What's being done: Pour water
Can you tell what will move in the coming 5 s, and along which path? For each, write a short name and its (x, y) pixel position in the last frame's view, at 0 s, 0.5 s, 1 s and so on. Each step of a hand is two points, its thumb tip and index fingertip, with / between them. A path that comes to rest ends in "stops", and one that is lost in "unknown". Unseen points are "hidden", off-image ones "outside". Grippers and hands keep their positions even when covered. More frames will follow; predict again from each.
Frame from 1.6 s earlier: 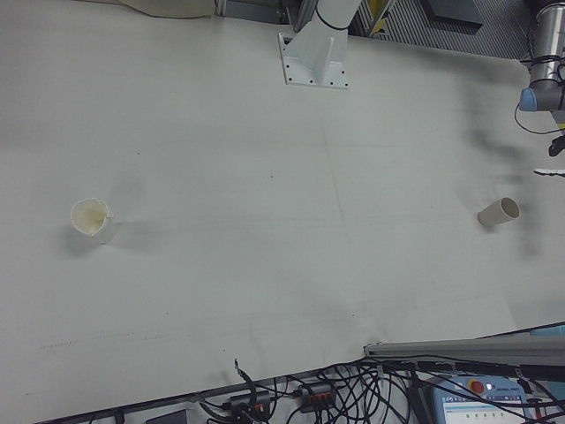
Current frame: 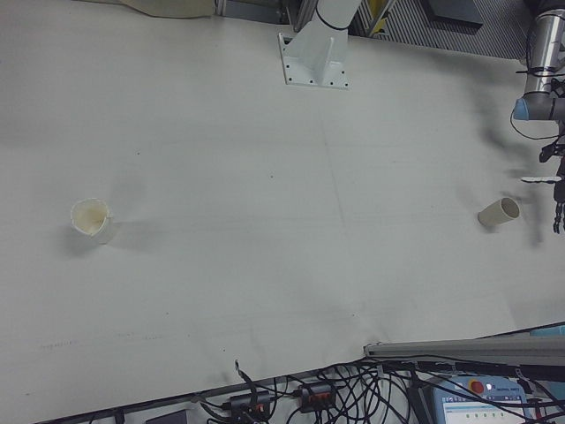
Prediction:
tall beige cup: (499, 212) (499, 212) (499, 212) (499, 212) (499, 212) (499, 212) (499, 211) (501, 208) (505, 206) (520, 200) (536, 193)
left robot hand: outside outside (11, 72)/(0, 137) (15, 75)/(0, 142) (20, 81)/(0, 149) (24, 88)/(0, 157) (26, 91)/(0, 161) (26, 90)/(0, 161) (26, 91)/(0, 163) (26, 118)/(0, 192) (26, 145)/(0, 222)
right robot hand: (522, 179)/(560, 231) (513, 183)/(550, 236) (504, 186)/(540, 241) (496, 187)/(527, 243) (490, 189)/(517, 243) (487, 189)/(513, 242) (485, 191)/(506, 231) (485, 193)/(501, 216) (489, 191)/(505, 216) (502, 189)/(519, 209) (515, 187)/(534, 203)

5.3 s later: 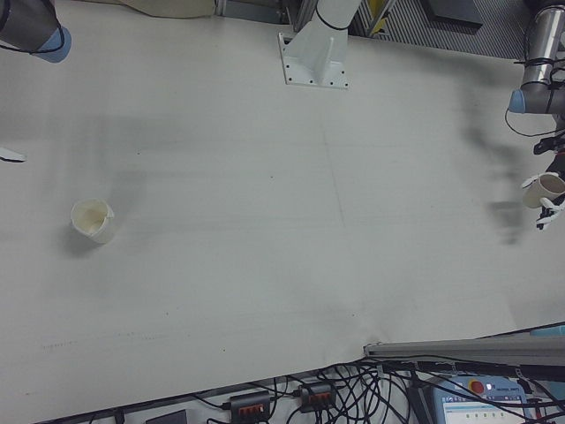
white plastic beaker: (93, 221) (93, 221) (93, 221) (93, 221) (93, 221) (93, 221) (93, 221) (93, 221) (93, 220) (96, 219) (104, 212)
left robot hand: (26, 159)/(0, 237) (42, 180)/(1, 257) (75, 185)/(32, 258) (109, 189)/(62, 259) (112, 190)/(62, 257) (101, 188)/(47, 255) (89, 187)/(32, 253) (96, 196)/(47, 256) (109, 195)/(64, 259) (122, 197)/(82, 261) (135, 197)/(98, 258)

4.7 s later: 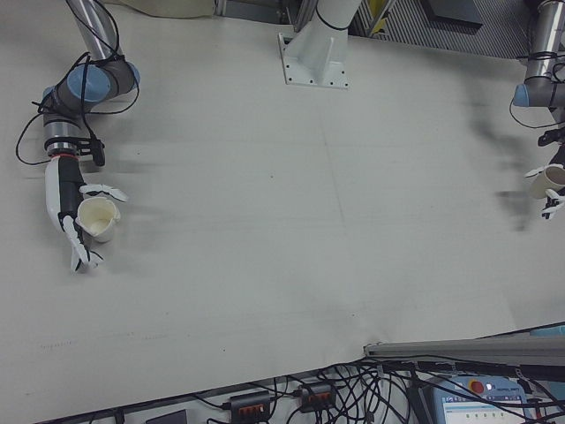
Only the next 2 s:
tall beige cup: (550, 182) (541, 185) (532, 188) (506, 188) (451, 181)
white plastic beaker: (98, 219) (107, 209) (116, 200) (147, 186) (216, 165)
left robot hand: (127, 199)/(87, 262) (139, 197)/(103, 256) (151, 195)/(118, 249) (182, 187)/(161, 237) (246, 170)/(248, 216)
right robot hand: (525, 176)/(546, 191) (517, 179)/(537, 193) (508, 182)/(527, 196) (484, 181)/(499, 194) (433, 173)/(440, 187)

